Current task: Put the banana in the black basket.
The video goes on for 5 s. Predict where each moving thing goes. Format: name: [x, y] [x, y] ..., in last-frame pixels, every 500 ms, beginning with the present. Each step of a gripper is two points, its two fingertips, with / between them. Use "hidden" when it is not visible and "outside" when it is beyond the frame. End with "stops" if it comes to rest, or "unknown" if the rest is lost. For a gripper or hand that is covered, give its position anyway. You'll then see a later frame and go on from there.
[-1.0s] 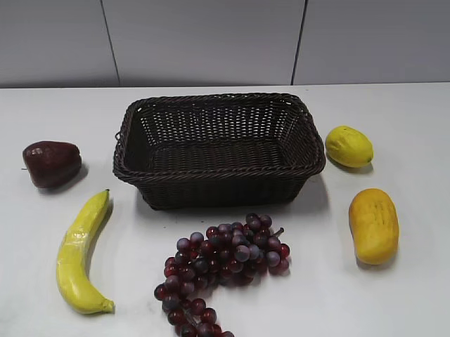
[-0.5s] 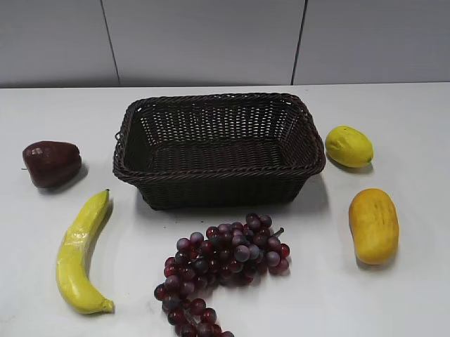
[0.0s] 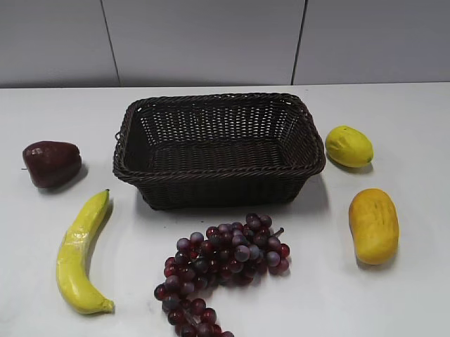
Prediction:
yellow banana: [76, 254] [76, 254] [76, 254] [76, 254] [76, 254] [75, 254] [64, 255] [52, 199] [104, 103] [170, 82] [185, 134]
robot's left gripper: outside outside outside/[16, 226] [44, 232]/[83, 245] [60, 224]/[94, 239] [66, 229]/[94, 242] [70, 237]/[87, 245] [32, 211]/[49, 221] [84, 79]/[103, 85] [181, 52]/[199, 54] [178, 112]/[198, 117]

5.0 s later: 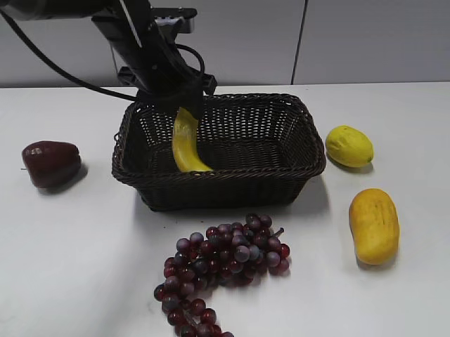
yellow banana: [185, 134] [206, 156] stops
robot's left gripper: [178, 112]/[198, 117] [161, 105]/[195, 116] [106, 66]/[143, 80] [65, 32]/[107, 48] outside outside outside outside outside outside outside

